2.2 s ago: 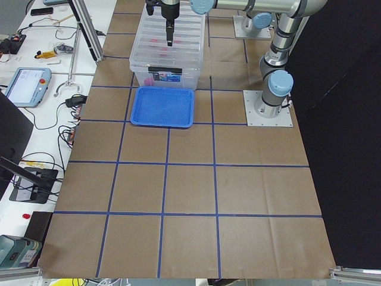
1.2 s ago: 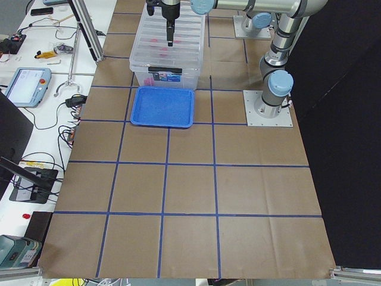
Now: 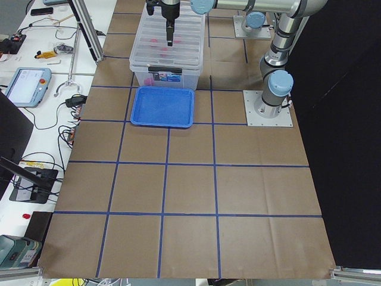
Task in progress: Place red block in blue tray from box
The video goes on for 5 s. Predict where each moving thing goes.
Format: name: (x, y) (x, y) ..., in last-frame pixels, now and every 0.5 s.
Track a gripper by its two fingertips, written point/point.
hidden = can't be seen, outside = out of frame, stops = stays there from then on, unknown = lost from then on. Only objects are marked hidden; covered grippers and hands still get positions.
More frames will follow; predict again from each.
clear ribbed plastic box lid: (169, 34) (169, 33) (170, 32) (170, 30) (171, 25) (171, 19) (172, 15) (172, 13) stops
robot's left gripper: (170, 46)/(171, 34) (170, 46)/(171, 34) (170, 46)/(171, 34) (170, 48)/(171, 36) (168, 50)/(172, 38) (163, 54)/(175, 45) (160, 60)/(176, 54) (158, 57)/(174, 55) (162, 58)/(177, 57) (163, 67)/(177, 67) (163, 73)/(176, 73)
robot's right gripper: (181, 1)/outside (182, 4)/outside (181, 3)/outside (180, 1)/outside outside outside outside outside outside outside outside

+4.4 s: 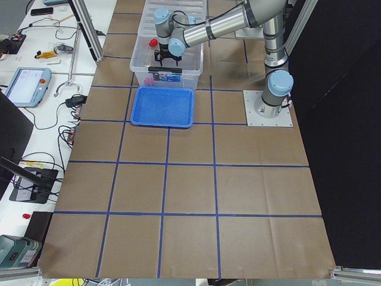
red block: hidden hidden hidden (165, 62) (157, 49) (159, 69) (161, 90) (163, 101) (164, 103) (165, 106) (165, 106)
robot's left gripper: (163, 65)/(177, 65) (163, 72)/(177, 72) (166, 73)/(173, 73) (163, 61)/(169, 61) (155, 52)/(162, 51) (153, 70)/(159, 70) (159, 92)/(165, 92) (161, 102)/(167, 102) (158, 99)/(169, 100) (155, 81)/(172, 79) (157, 61)/(174, 54)

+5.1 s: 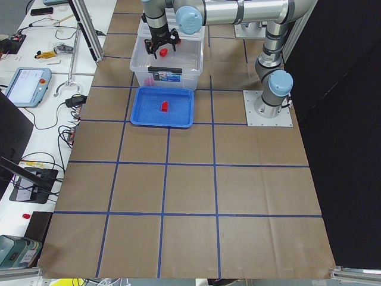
clear ribbed plastic box lid: (173, 11) (172, 13) (172, 15) (171, 17) (171, 22) (171, 24) (170, 27) (170, 29) (170, 31) stops
robot's left gripper: (157, 59)/(174, 52) (155, 51)/(171, 42) (160, 48)/(170, 35) (167, 46)/(174, 35) (174, 47)/(178, 36) stops
robot's right gripper: outside outside outside outside outside outside outside (181, 1)/outside (181, 2)/outside outside outside

